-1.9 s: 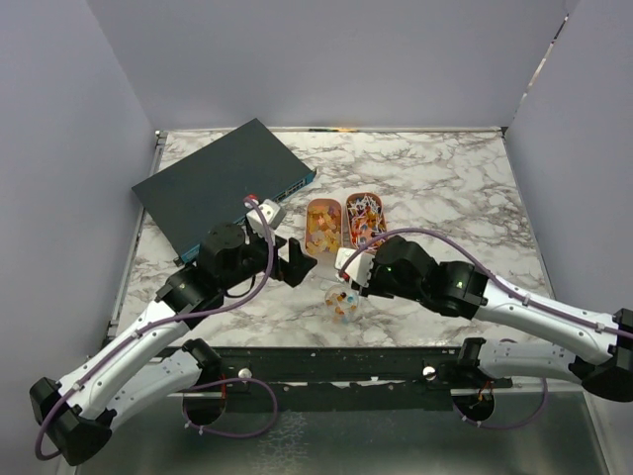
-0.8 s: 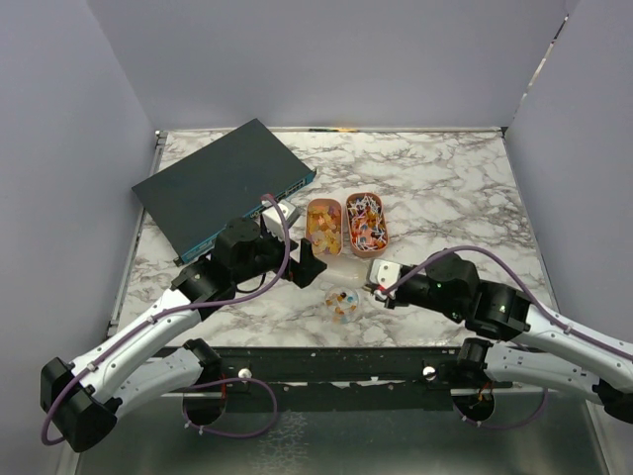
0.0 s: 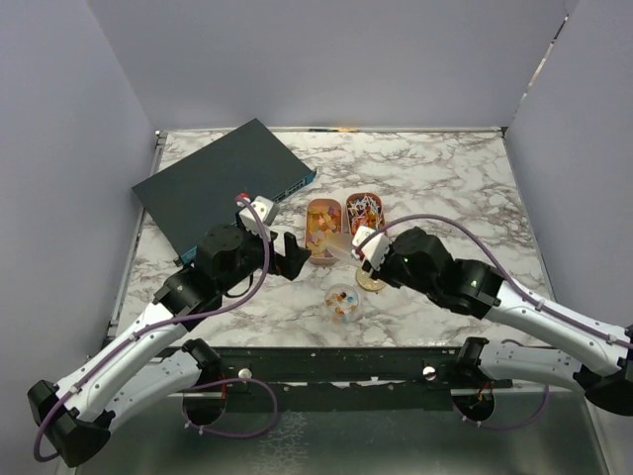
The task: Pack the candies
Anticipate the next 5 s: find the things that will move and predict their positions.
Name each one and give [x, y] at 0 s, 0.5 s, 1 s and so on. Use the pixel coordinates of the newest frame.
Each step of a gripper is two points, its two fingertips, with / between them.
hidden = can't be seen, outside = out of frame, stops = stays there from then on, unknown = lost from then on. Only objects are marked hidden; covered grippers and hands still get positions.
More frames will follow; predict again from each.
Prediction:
clear plastic scoop: [354, 254] [372, 236] [377, 238] [378, 238] [374, 236] [373, 234] [369, 229] [365, 228] [366, 229] stops
robot's left gripper: [278, 234]/[310, 250] [272, 231]/[305, 246] [270, 231]/[303, 246] [268, 230]/[301, 245] [266, 229]/[299, 244] stops
robot's right gripper: [372, 262]/[375, 255] [384, 242]/[390, 237] [392, 253]/[398, 248] [386, 252]/[392, 248] [381, 246]/[386, 242] [377, 240]/[382, 236] [373, 236]/[378, 232] [371, 237]/[377, 233] [368, 235]/[374, 232] [369, 236]/[375, 233] [373, 238]/[379, 235]

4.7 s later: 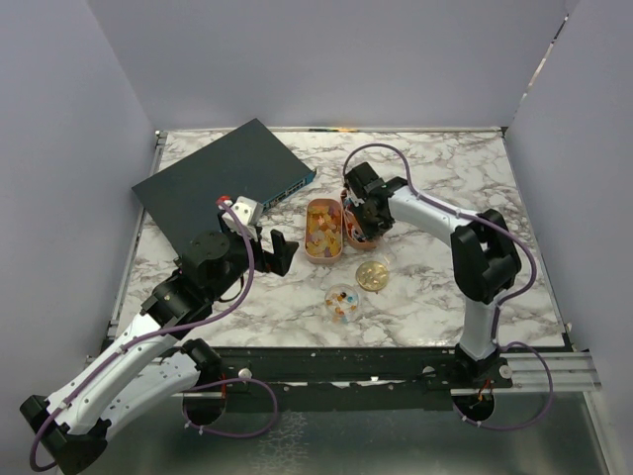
clear plastic scoop: [368, 232] [372, 230] [376, 228] [369, 238] [353, 259] [350, 267] [353, 269] [357, 279] [361, 292] stops
robot's left gripper: [263, 228]/[297, 242] [262, 228]/[297, 242] [265, 229]/[299, 242] [273, 232]/[306, 245] [287, 239]/[317, 252] [290, 241]/[320, 254] [292, 242]/[321, 255] [290, 243]/[320, 257] [285, 239]/[314, 256] [273, 231]/[305, 249] [264, 233]/[298, 249]
robot's right gripper: [371, 238]/[377, 235] [375, 238]/[381, 235] [383, 237]/[389, 234] [377, 251]/[382, 245] [361, 269]/[363, 261] [361, 276]/[362, 268] [362, 275]/[363, 267] [365, 279]/[366, 270] [381, 297]/[382, 289] [391, 301]/[391, 293] [395, 299]/[395, 291]

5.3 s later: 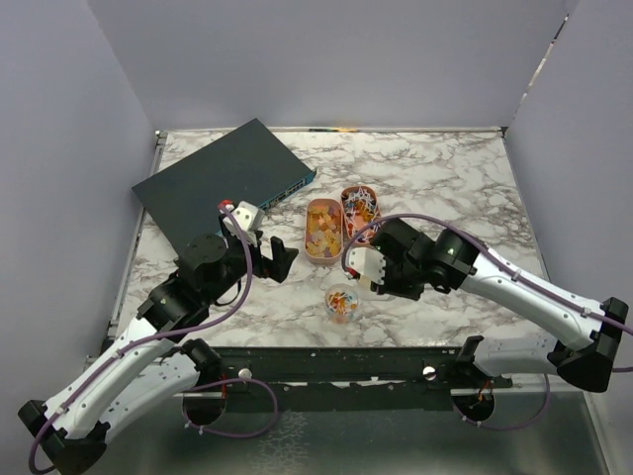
clear plastic scoop: [363, 287] [363, 259] [370, 246] [377, 232] [380, 225] [374, 226] stops
robot's left gripper: [263, 232]/[297, 249] [262, 232]/[295, 249] [257, 231]/[291, 247] stops
robot's right gripper: [398, 292]/[399, 283] [385, 267]/[388, 259] [363, 245]/[368, 239] [382, 234]/[389, 231] [383, 236]/[390, 234] [375, 233]/[382, 231] [373, 232]/[379, 230] [370, 231]/[377, 229] [368, 231]/[374, 230] [372, 237]/[378, 235] [376, 234]/[383, 232]

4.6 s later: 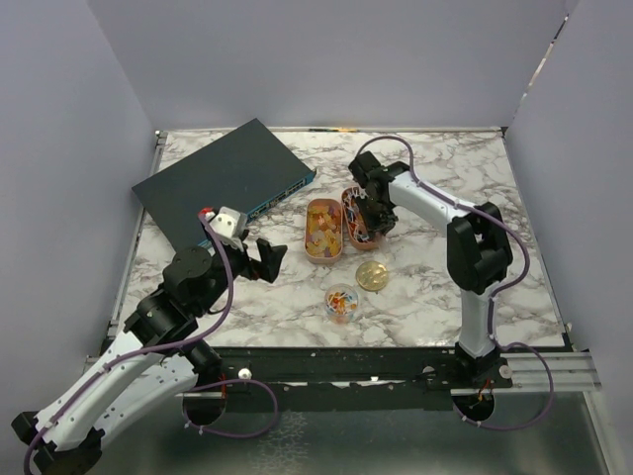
clear plastic scoop: [371, 229] [373, 229] [376, 230] [368, 240] [346, 264] [343, 268] [346, 267] [353, 279] [360, 292] [365, 300] [365, 299]
red lollipop: hidden hidden hidden hidden [337, 265] [333, 269] [339, 268] [341, 280] [343, 292] [334, 314] [307, 348]
robot's left gripper: [250, 231]/[286, 245] [252, 231]/[288, 246] [255, 232]/[290, 246] [260, 234]/[295, 249] [272, 233]/[306, 248] [282, 239]/[314, 255] [285, 241]/[315, 256] [288, 242]/[318, 258] [281, 239]/[312, 256] [266, 230]/[300, 247] [262, 233]/[296, 250]
robot's right gripper: [374, 237]/[380, 235] [377, 235]/[384, 233] [382, 239]/[389, 236] [373, 255]/[378, 249] [359, 274]/[361, 267] [357, 277]/[358, 269] [363, 274]/[364, 265] [366, 277]/[367, 268] [375, 291]/[376, 282] [386, 305]/[386, 297] [389, 303]/[390, 295]

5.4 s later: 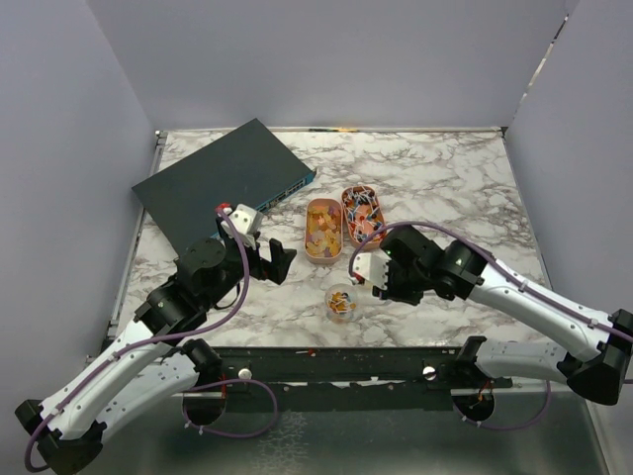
clear plastic scoop: [366, 294] [360, 275] [354, 257] [344, 247] [337, 243] [333, 240] [332, 239] [330, 239] [331, 239] [334, 240] [343, 244]
robot's right gripper: [393, 297]/[393, 289] [393, 281]/[394, 273] [369, 262]/[372, 255] [353, 255]/[358, 250] [348, 256]/[354, 251] [343, 257]/[349, 253] [338, 253]/[344, 250] [335, 247]/[340, 244] [335, 248]/[341, 245] [339, 249]/[345, 246] [348, 252]/[353, 249]

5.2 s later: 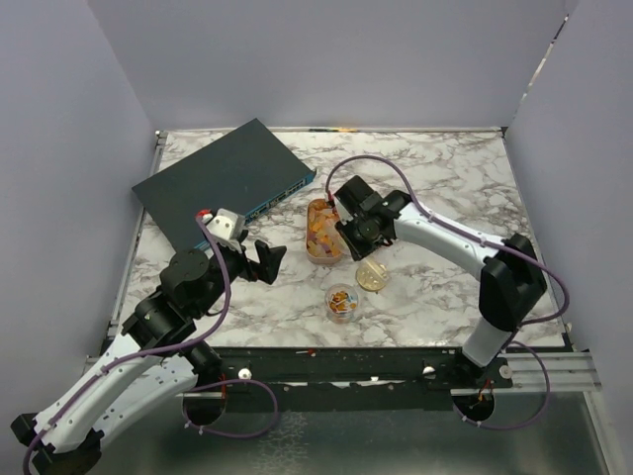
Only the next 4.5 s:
clear plastic scoop: [347, 245] [349, 245] [350, 271] [351, 289] [348, 293] [346, 295] [346, 290] [346, 284] [338, 283] [338, 280]
robot's left gripper: [249, 231]/[285, 246] [250, 231]/[286, 246] [250, 231]/[286, 246] [250, 231]/[286, 246] [249, 231]/[285, 245] [247, 231]/[283, 245] [247, 231]/[283, 245] [262, 236]/[295, 253] [283, 245]/[312, 265] [285, 245]/[314, 265]
robot's right gripper: [356, 257]/[361, 253] [368, 262]/[371, 255] [380, 285]/[381, 278] [394, 300]/[393, 292] [397, 295]/[396, 287] [395, 286]/[394, 278] [395, 283]/[394, 275] [385, 286]/[385, 278] [360, 289]/[361, 281] [354, 286]/[356, 278]

